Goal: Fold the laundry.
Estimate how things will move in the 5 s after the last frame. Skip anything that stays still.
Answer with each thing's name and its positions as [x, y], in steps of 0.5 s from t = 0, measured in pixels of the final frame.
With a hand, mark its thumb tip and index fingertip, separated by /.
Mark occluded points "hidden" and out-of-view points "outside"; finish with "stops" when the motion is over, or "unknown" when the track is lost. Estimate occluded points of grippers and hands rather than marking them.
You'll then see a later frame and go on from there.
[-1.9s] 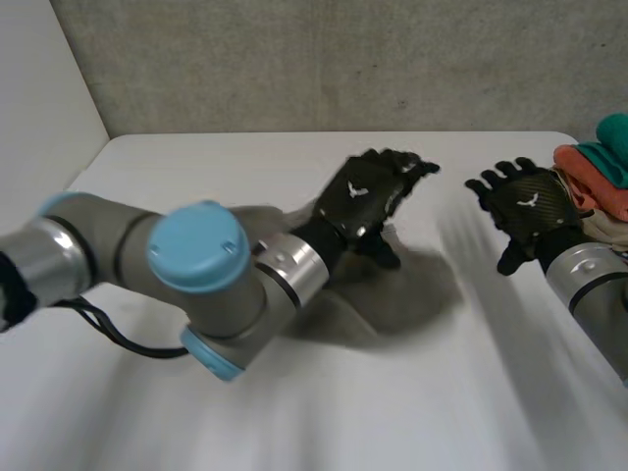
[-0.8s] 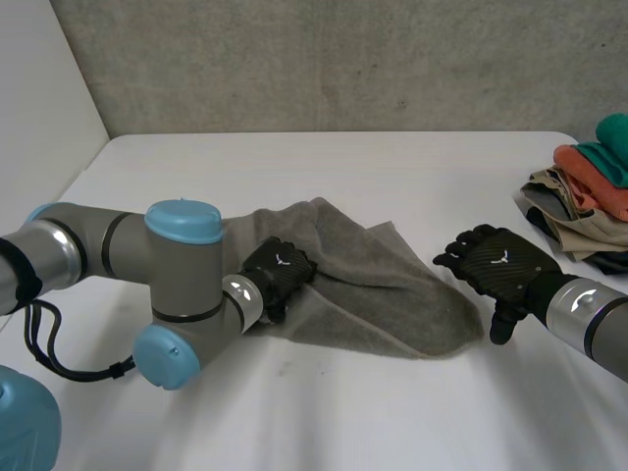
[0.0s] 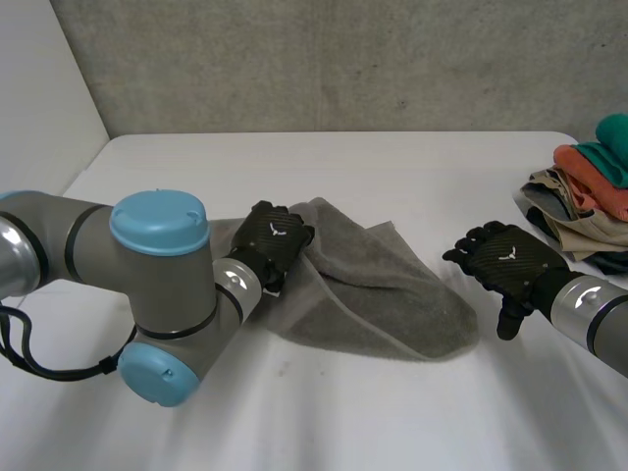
grey towel: [339, 282] [341, 282] [341, 285] [341, 285] [325, 256] [309, 228] [307, 203] [327, 181] [334, 226] [343, 240] [341, 241]
left robot hand: [278, 287]/[312, 232] [262, 233]/[299, 162] [274, 278]/[308, 202] [306, 285]/[339, 243] [259, 239]/[283, 201] [213, 192]/[226, 158] [181, 159]/[188, 130] [173, 146]/[180, 122] [177, 201]/[182, 177] [157, 199]/[161, 173] [157, 204]/[161, 179]
right robot hand: [505, 336]/[444, 256] [516, 330]/[454, 251] [464, 334]/[425, 252] [468, 341]/[426, 261] [480, 283]/[448, 225] [491, 224]/[470, 189] [493, 192]/[475, 168] [478, 198]/[454, 170] [443, 261]/[426, 237] [509, 263]/[448, 199] [440, 272]/[388, 230]

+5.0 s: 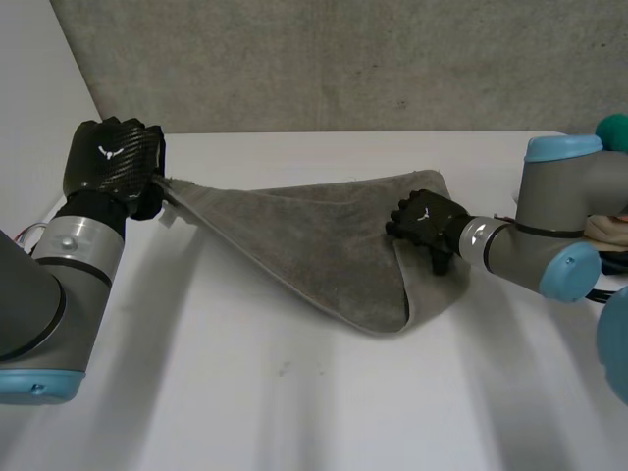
grey towel: [341, 241] [289, 194] [348, 259] [321, 78] [318, 201] [331, 280] [334, 282] [335, 280] [381, 284] [375, 290] [324, 296]
left robot hand: [157, 204]/[161, 179] [98, 140]/[99, 113] [103, 199]/[111, 177] [83, 53]/[88, 34] [120, 242]/[134, 215] [142, 263]/[159, 232] [168, 238]/[185, 186] [174, 266]/[194, 182] [174, 269]/[195, 177] [157, 241]/[174, 137] [168, 246]/[185, 139]
right robot hand: [440, 272]/[388, 230] [496, 167]/[474, 143] [579, 203]/[545, 172] [551, 67]/[541, 41] [519, 222]/[497, 195] [533, 264]/[507, 238] [506, 232]/[486, 187] [533, 285]/[503, 227] [603, 278]/[582, 248] [461, 213]/[437, 177] [321, 337]/[255, 265]

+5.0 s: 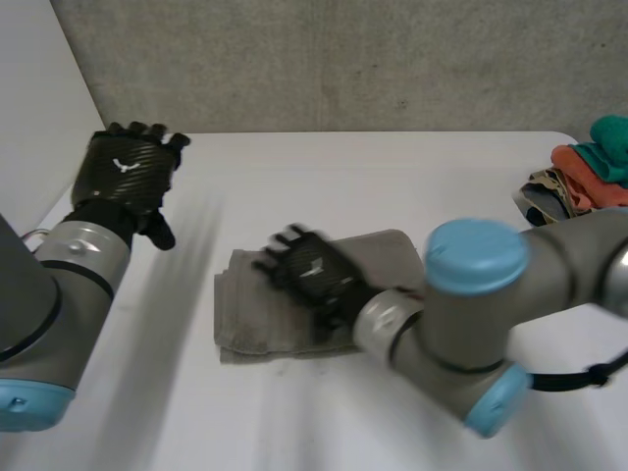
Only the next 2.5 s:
grey towel: [324, 296] [334, 299] [302, 307] [299, 308] [296, 309] [292, 310]
left robot hand: [168, 246]/[185, 139] [206, 261]/[229, 157] [196, 234]/[208, 123] [237, 251]/[268, 139] [277, 268]/[328, 155] [318, 285]/[388, 172]
right robot hand: [321, 337]/[255, 265] [429, 280]/[405, 242] [317, 306]/[265, 211] [322, 329]/[272, 247] [327, 353]/[280, 283] [332, 376]/[287, 319]

